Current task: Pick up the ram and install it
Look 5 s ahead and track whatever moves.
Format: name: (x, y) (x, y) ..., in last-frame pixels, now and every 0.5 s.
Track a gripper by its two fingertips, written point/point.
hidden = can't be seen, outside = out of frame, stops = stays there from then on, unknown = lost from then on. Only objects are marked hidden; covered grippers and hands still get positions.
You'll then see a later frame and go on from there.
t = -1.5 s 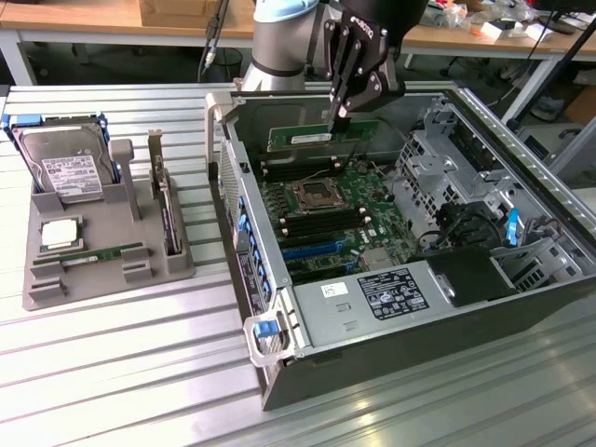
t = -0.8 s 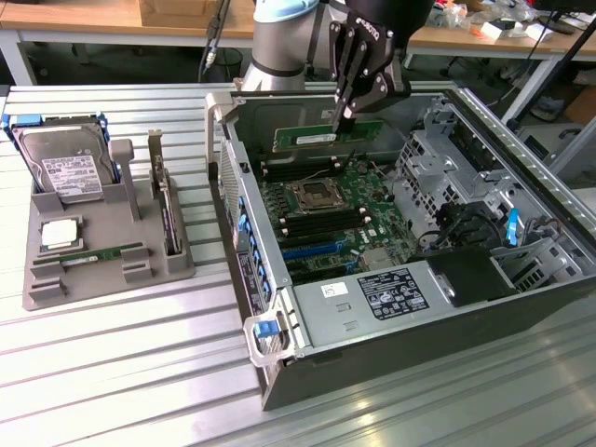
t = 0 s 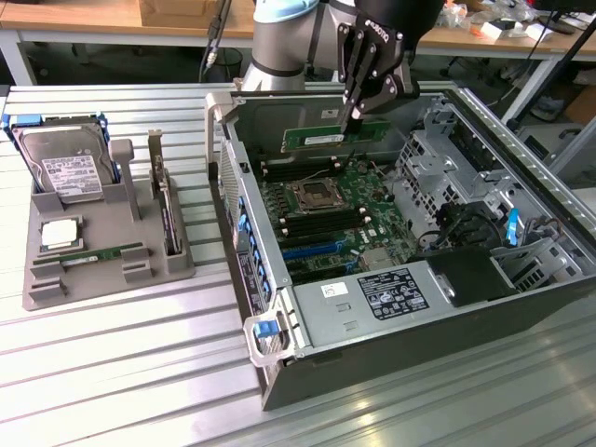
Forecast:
green RAM stick: (335, 136) (340, 136) (345, 137) (350, 137) (354, 137) (358, 138) (363, 139) (367, 139) (370, 139) (373, 139) (375, 139)
gripper: (346, 128)/(347, 129) (350, 128)/(350, 129) (355, 128)/(356, 130) (360, 129)/(361, 130) (364, 129)/(364, 130) (367, 129)/(368, 130) (372, 130)/(373, 131) (376, 130)/(377, 131) (378, 130)/(379, 131) (382, 131)/(383, 132) (386, 131)/(387, 132)

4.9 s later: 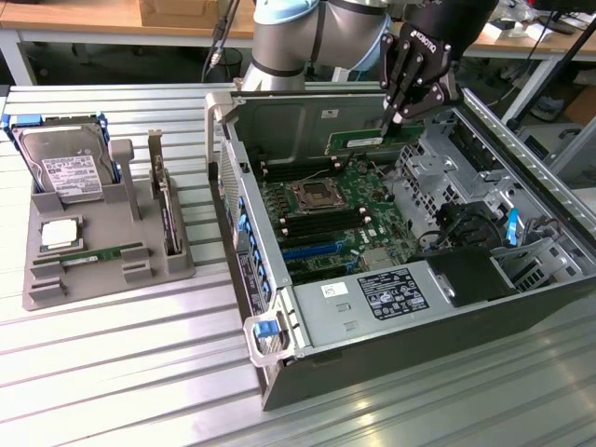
green RAM stick: (375, 139) (376, 139) (377, 140) (378, 140) (379, 141) (376, 148) (374, 152) (372, 156) (371, 159) (370, 162) (368, 164)
gripper: (385, 131)/(386, 132) (389, 131)/(389, 132) (389, 131)/(389, 132) (389, 131)/(389, 132) (388, 133)/(388, 135) (385, 140)/(385, 142) (383, 144)/(384, 145) (381, 148)/(382, 149) (380, 151)/(381, 152) (378, 154)/(379, 156) (377, 157)/(378, 158)

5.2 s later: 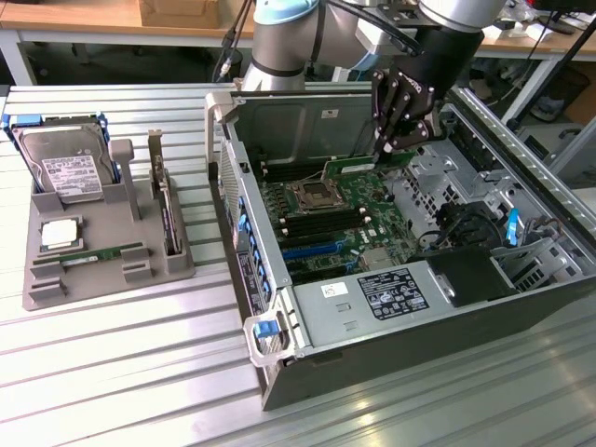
green RAM stick: (368, 165) (367, 167) (366, 169) (365, 171) (364, 172) (364, 174) (363, 177) (362, 178) (361, 179) (361, 182) (360, 184)
gripper: (377, 158)/(378, 159) (376, 160)/(377, 161) (375, 162)/(376, 163) (374, 164)/(375, 165) (373, 165)/(374, 167) (373, 167)/(373, 168) (372, 169)/(373, 170) (371, 171)/(372, 173) (370, 173)/(371, 174) (369, 175)/(370, 176) (368, 177)/(369, 178)

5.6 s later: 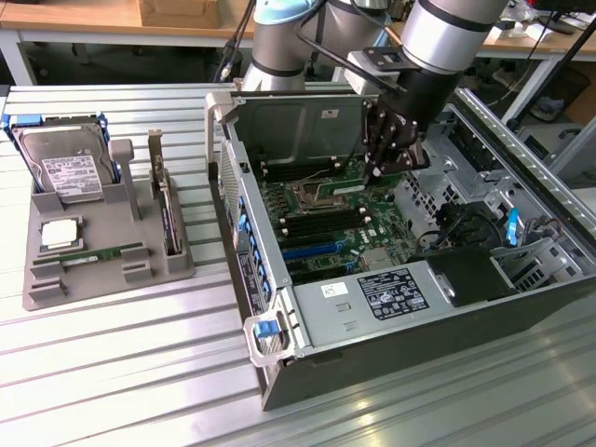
green RAM stick: (359, 187) (358, 189) (356, 191) (355, 193) (355, 194) (354, 197) (353, 198) (353, 199) stops
gripper: (367, 180)/(368, 181) (366, 182)/(367, 184) (365, 184)/(366, 185) (365, 186)/(365, 187) (364, 187)/(365, 189) (363, 189)/(364, 190) (363, 190)/(363, 192) (362, 192)/(363, 193) (361, 193)/(362, 194) stops

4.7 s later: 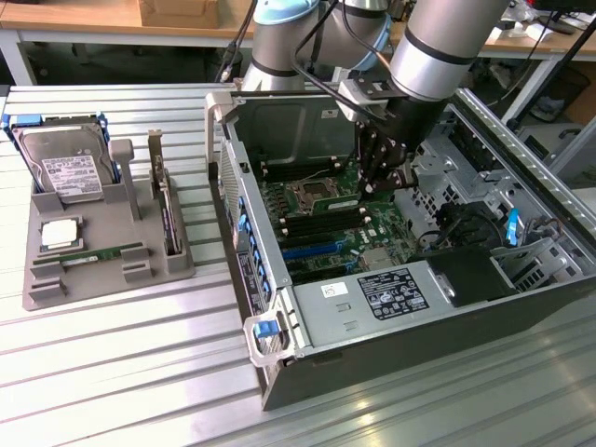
green RAM stick: (352, 201) (351, 203) (350, 205) (350, 207) (349, 209) (349, 211) (348, 212) (347, 213) stops
gripper: (360, 195)/(361, 196) (359, 198)/(360, 199) (359, 199)/(360, 200) (358, 200)/(359, 201) (358, 202)/(358, 203) (357, 204)/(357, 205) (356, 205)/(357, 206) (356, 206)/(356, 207) stops

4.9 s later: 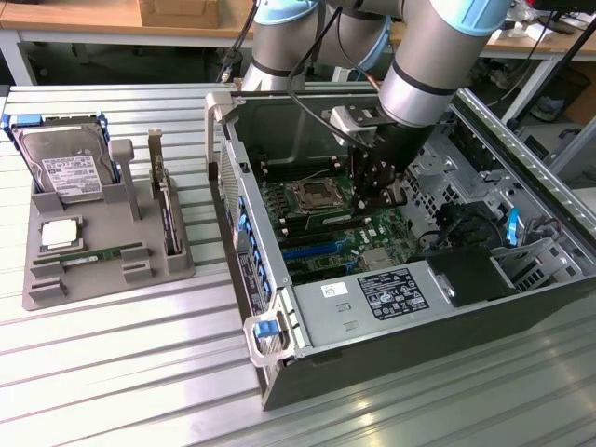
green RAM stick: (346, 217) (346, 218) (345, 219) (344, 220) (344, 222) (342, 223) (342, 225) (341, 227) stops
gripper: (354, 210)/(355, 211) (354, 210)/(354, 212) (353, 212)/(354, 213) (352, 213)/(353, 215) (352, 215)/(352, 216) (351, 217)/(352, 218) (350, 218)/(351, 219) (350, 220)/(350, 221) (349, 222)/(349, 223) stops

